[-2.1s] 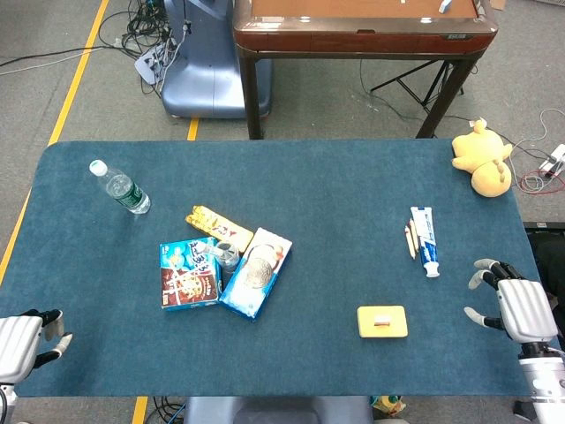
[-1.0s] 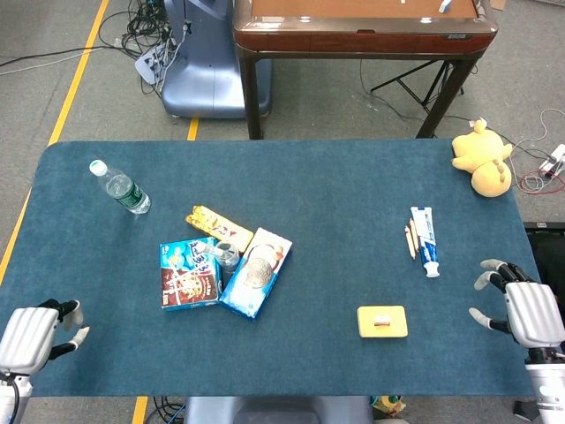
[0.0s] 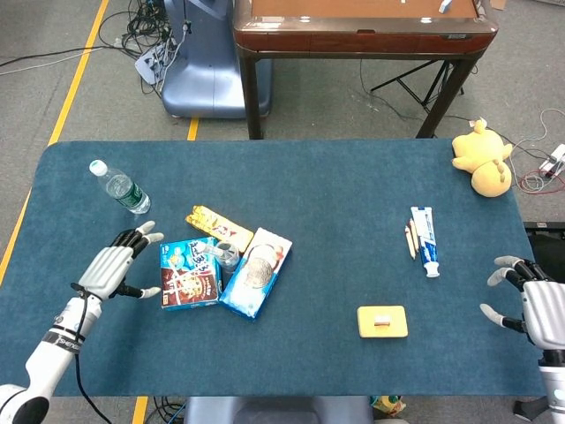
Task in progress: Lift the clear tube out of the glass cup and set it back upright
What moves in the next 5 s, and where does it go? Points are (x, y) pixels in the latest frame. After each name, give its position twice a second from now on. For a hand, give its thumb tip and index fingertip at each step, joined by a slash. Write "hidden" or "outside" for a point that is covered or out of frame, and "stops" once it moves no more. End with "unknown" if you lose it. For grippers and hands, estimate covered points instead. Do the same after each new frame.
clear tube with white cap: (215, 253) (215, 253) (215, 253) (215, 253) (218, 254) (224, 257) (229, 257) stops
left robot hand: (160, 290)/(163, 236) (173, 285)/(180, 237) (180, 280)/(192, 238) (187, 273)/(204, 238) (198, 273)/(217, 237) (211, 272)/(230, 237) (218, 270)/(237, 236) (214, 271)/(231, 234) (214, 294)/(227, 236) (221, 284)/(225, 241) (221, 272)/(223, 238)
right robot hand: (481, 306)/(489, 284) (485, 304)/(494, 282) (487, 304)/(496, 281) stops

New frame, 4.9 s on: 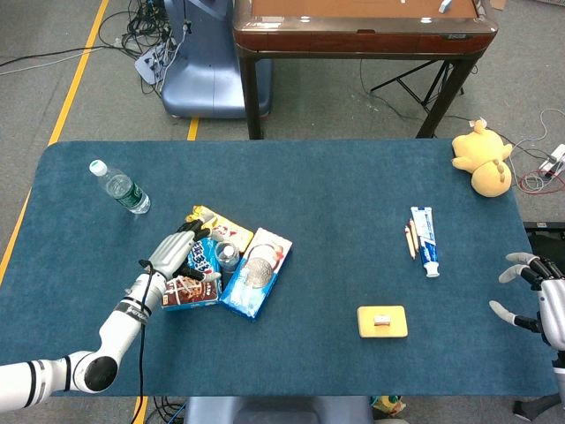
clear tube with white cap: (229, 254) (229, 254) (229, 254) (229, 254) (230, 254) (230, 254) (230, 251) (230, 244) (224, 234) (211, 226) (203, 225)
left robot hand: (221, 275)/(222, 238) (223, 261)/(223, 238) (229, 262)/(229, 243) (230, 259)/(228, 243) (230, 260)/(228, 244) (230, 259)/(228, 243) (231, 257)/(225, 241) (232, 249)/(225, 231) (226, 237)/(220, 218) (212, 230)/(206, 209) (202, 228)/(195, 205)

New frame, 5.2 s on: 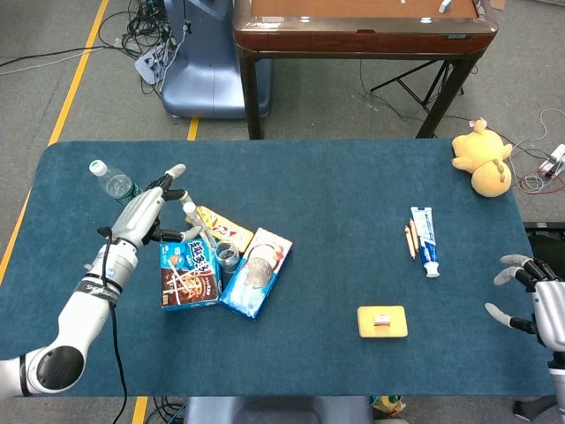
clear tube with white cap: (200, 225) (172, 222) (182, 224) (177, 231) (185, 230) (169, 225) (184, 230) (168, 224) (186, 221) (200, 222) (209, 224)
left robot hand: (200, 228)/(192, 204) (172, 225)/(166, 204) (180, 225)/(172, 202) (176, 233)/(171, 212) (181, 231)/(176, 210) (169, 228)/(162, 207) (180, 231)/(173, 211) (168, 227)/(161, 206) (183, 222)/(173, 200) (198, 222)/(188, 200) (207, 224)/(196, 202)

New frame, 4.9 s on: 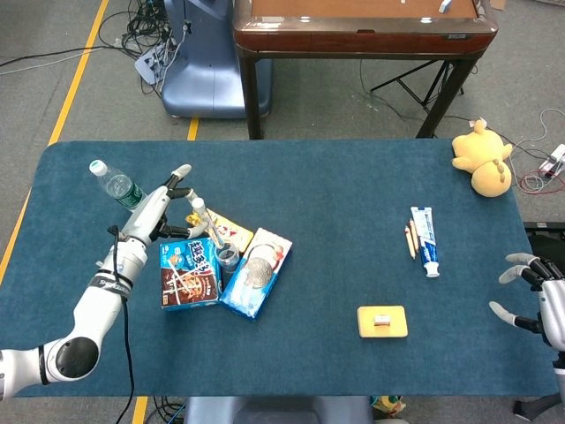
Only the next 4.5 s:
clear tube with white cap: (208, 223) (213, 231) (216, 236) (221, 242) (224, 245) (225, 247) (228, 245) (230, 240) stops
left robot hand: (207, 223)/(196, 201) (210, 229)/(200, 207) (214, 235)/(206, 212) (219, 242)/(213, 221) (222, 249)/(216, 228) (224, 254)/(219, 234) (224, 254)/(223, 236) (208, 255)/(210, 233) (159, 261)/(159, 234) (106, 308)/(108, 280)
right robot hand: (490, 303)/(501, 281) (492, 302)/(501, 281) (492, 302)/(503, 280) (493, 302)/(504, 280) (494, 302)/(504, 280) (495, 302)/(506, 280) (495, 302)/(507, 280) (493, 302)/(505, 280) (489, 304)/(499, 282) (481, 307)/(489, 284)

